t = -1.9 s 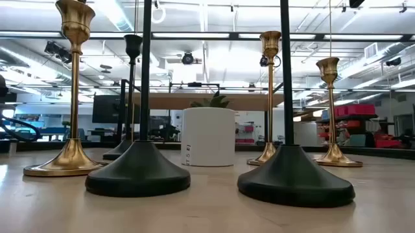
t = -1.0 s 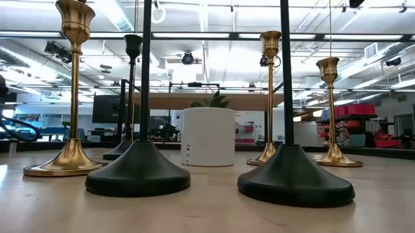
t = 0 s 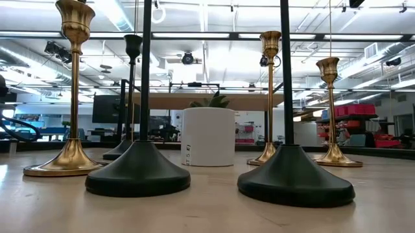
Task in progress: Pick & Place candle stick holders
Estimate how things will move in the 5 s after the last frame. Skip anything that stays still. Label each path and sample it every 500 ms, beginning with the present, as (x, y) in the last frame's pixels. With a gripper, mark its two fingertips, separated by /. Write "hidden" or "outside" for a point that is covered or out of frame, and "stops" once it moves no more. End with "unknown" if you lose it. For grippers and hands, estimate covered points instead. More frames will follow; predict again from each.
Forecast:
robot's right gripper: outside outside outside outside/(311, 1) (326, 56)/(325, 57) (347, 69)/(343, 75) (349, 82)/(339, 95) (338, 87)/(329, 101) (333, 84)/(323, 98) (322, 97)/(317, 106) (313, 95)/(312, 95)

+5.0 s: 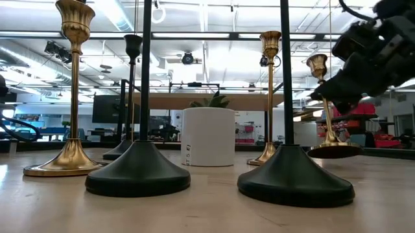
short gold candlestick holder: (327, 107) (288, 52) (266, 37) (260, 55) (255, 74) (253, 79) stops
robot's right gripper: (313, 95)/(312, 95) (279, 46)/(279, 46) (260, 32)/(260, 32) (247, 62)/(247, 62) (249, 73)/(249, 73) (249, 74)/(249, 74) (247, 78)/(247, 78) (246, 77)/(249, 79) (253, 69)/(258, 72) (270, 33)/(268, 43) outside/(295, 17)

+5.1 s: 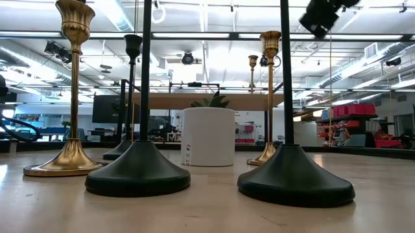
tall gold candlestick holder: (270, 99) (270, 99) (270, 99) (270, 99) (270, 99) (270, 99) (270, 99) (271, 98) (274, 93) (277, 85) (278, 72)
robot's right gripper: (314, 1)/(302, 23) (318, 38)/(308, 57) (304, 45)/(296, 64) (281, 59)/(276, 74) (262, 66)/(259, 80) (256, 64)/(253, 78) (255, 64)/(253, 78) (255, 70)/(254, 74) (254, 73)/(254, 74) (255, 69)/(255, 69) (262, 46)/(262, 46)

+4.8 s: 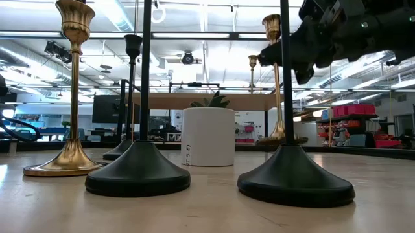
tall gold candlestick holder: (278, 80) (278, 60) (277, 40) (271, 35) (265, 56) (256, 65) (257, 66) (258, 67) (256, 68) stops
robot's right gripper: (259, 56)/(259, 57) (265, 31)/(265, 32) (270, 25)/(270, 25) (264, 22)/(264, 22) (256, 44)/(256, 44) (249, 55)/(249, 55) (251, 57)/(251, 58) (250, 57)/(250, 57) (247, 59)/(247, 60) stops

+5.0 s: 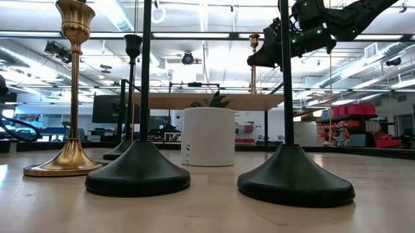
robot's right gripper: (247, 61)/(248, 63) (246, 60)/(249, 64) (247, 60)/(252, 65) (261, 51)/(265, 58) (271, 20)/(267, 33) outside/(289, 3) outside outside outside/(287, 9) outside/(264, 14) outside/(256, 11)

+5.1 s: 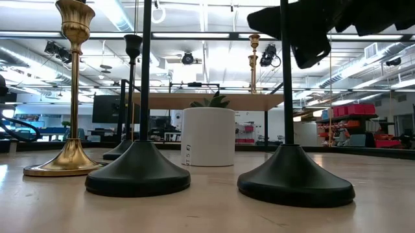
black candlestick holder: (290, 94) (290, 94) (290, 93) (291, 88) (284, 70) (244, 36) (204, 3) (177, 11) stops
robot's left gripper: outside outside outside outside outside outside outside outside (174, 1)/outside (180, 0)/outside (186, 1)/outside
robot's right gripper: outside/(252, 20) outside/(247, 21) outside/(253, 11) outside/(259, 1) outside outside outside outside stops

